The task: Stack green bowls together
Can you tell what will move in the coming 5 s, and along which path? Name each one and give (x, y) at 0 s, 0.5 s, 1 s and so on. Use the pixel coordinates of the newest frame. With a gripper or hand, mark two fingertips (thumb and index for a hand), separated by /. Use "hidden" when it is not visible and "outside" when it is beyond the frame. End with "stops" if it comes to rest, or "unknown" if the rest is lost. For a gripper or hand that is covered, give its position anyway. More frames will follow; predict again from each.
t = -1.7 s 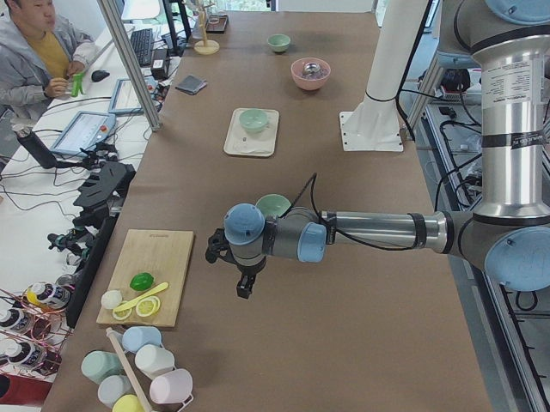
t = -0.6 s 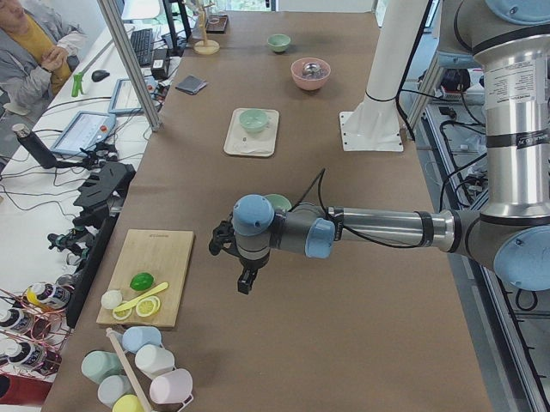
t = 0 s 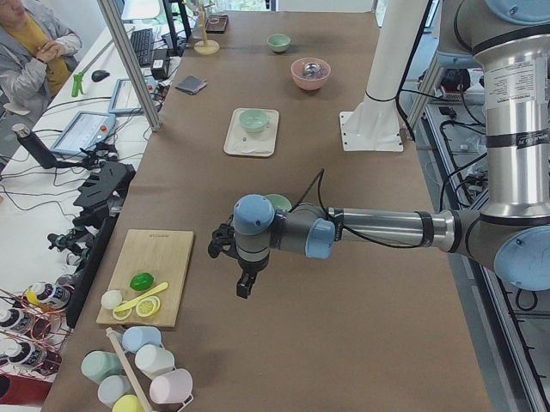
green bowl: (278, 43) (278, 43) (278, 43) (278, 43) (278, 43) (278, 43) (272, 43) (264, 42) (257, 54) (252, 76) (250, 90)
left gripper: (239, 295)/(245, 298) (239, 292)/(245, 294) (239, 289)/(245, 291) (238, 285)/(244, 287) (237, 281)/(243, 284) (236, 277)/(242, 280) (238, 272)/(244, 275) (240, 267)/(246, 270) (245, 255)/(251, 257) (253, 238)/(258, 239) (257, 231)/(262, 231)
right gripper: outside outside (275, 21)/(275, 19) (276, 29)/(276, 26) (277, 35)/(277, 33) (278, 39)/(278, 36) (272, 39)/(272, 37) (264, 39)/(264, 37) (258, 51)/(258, 49) (255, 72)/(255, 69) (254, 86)/(254, 83)
hand on the left: (49, 41)/(58, 44) (45, 36)/(54, 39) (41, 31)/(50, 35) (41, 28)/(50, 31) (41, 25)/(50, 29) (40, 23)/(49, 26) (41, 22)/(49, 25) (41, 22)/(50, 25) (42, 21)/(51, 24) (43, 19)/(53, 22) (45, 18)/(54, 19)
hand on the right: (52, 43)/(43, 50) (49, 39)/(41, 45) (46, 35)/(38, 39) (46, 31)/(39, 36) (46, 29)/(40, 33) (46, 27)/(40, 32) (46, 26)/(40, 31) (46, 25)/(40, 30) (47, 24)/(41, 28) (49, 23)/(42, 25) (50, 21)/(44, 21)

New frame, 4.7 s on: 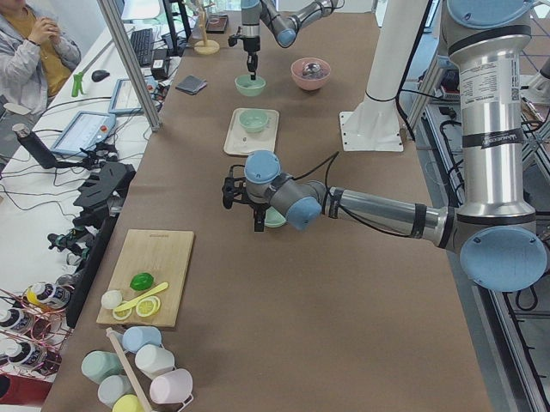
green bowl: (250, 85) (251, 95) (251, 104) (252, 113) stops
green bowl: (273, 210) (273, 210) (273, 210) (273, 210) (272, 211) (272, 211) (263, 182) (257, 153) (256, 132) (255, 110) (252, 107)
left gripper: (257, 231)/(261, 231) (258, 230)/(262, 230) (259, 230)/(263, 230) (260, 229)/(265, 229) (267, 230)/(269, 229) (273, 231)/(274, 228) (266, 201)/(268, 198) (261, 170)/(263, 168) (261, 146)/(262, 143) (260, 121)/(262, 119) (258, 117)/(260, 114)
right gripper: (253, 81)/(253, 78) (254, 89)/(254, 87) (255, 98)/(255, 95) (255, 105)/(255, 101) (251, 100)/(254, 95) (247, 96)/(253, 89) (248, 83)/(253, 77) (250, 70)/(253, 65) (252, 59)/(254, 55) (255, 48)/(255, 45) (255, 47)/(255, 44)
hand on the left: (44, 19)/(53, 21) (45, 16)/(54, 17) (46, 14)/(54, 13) (47, 12)/(55, 9) (48, 11)/(55, 6) (49, 10)/(55, 3) (52, 9)/(59, 4) (55, 10)/(64, 8) (57, 14)/(68, 13) (59, 17)/(72, 19) (59, 18)/(73, 18)
hand on the right: (50, 22)/(43, 24) (50, 20)/(44, 18) (50, 18)/(46, 12) (51, 16)/(48, 7) (54, 14)/(53, 6) (56, 12)/(59, 4) (57, 12)/(56, 4) (57, 12)/(54, 5) (58, 15)/(52, 9) stops

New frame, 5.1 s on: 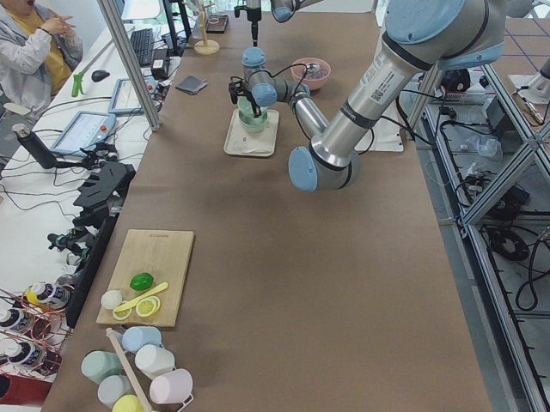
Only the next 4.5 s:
left gripper: (257, 117)/(259, 114) (251, 140)/(253, 138) (244, 164)/(247, 163) (238, 191)/(242, 192) (229, 246)/(239, 250) (231, 293)/(239, 296) (237, 303)/(245, 306) (237, 297)/(244, 300) (240, 292)/(247, 294) (242, 288)/(249, 291)
right gripper: (255, 47)/(255, 45) (256, 41)/(256, 38) (258, 34)/(258, 31) (259, 27)/(259, 24) (263, 18)/(263, 15) stops
hand on the left: (59, 18)/(73, 17) (59, 19)/(73, 19) (59, 20)/(72, 20) (59, 19)/(71, 20) (59, 11)/(66, 6) (61, 18)/(71, 19) (58, 15)/(65, 11) (54, 17)/(61, 16) (51, 19)/(59, 19) (50, 20)/(58, 21)
hand on the right: (58, 18)/(50, 11) (60, 18)/(51, 13) (61, 19)/(52, 14) (62, 18)/(54, 14) (64, 13)/(61, 5) (64, 18)/(58, 14) (67, 18)/(71, 11) (62, 19)/(56, 16) (59, 21)/(53, 17) (58, 21)/(51, 18)

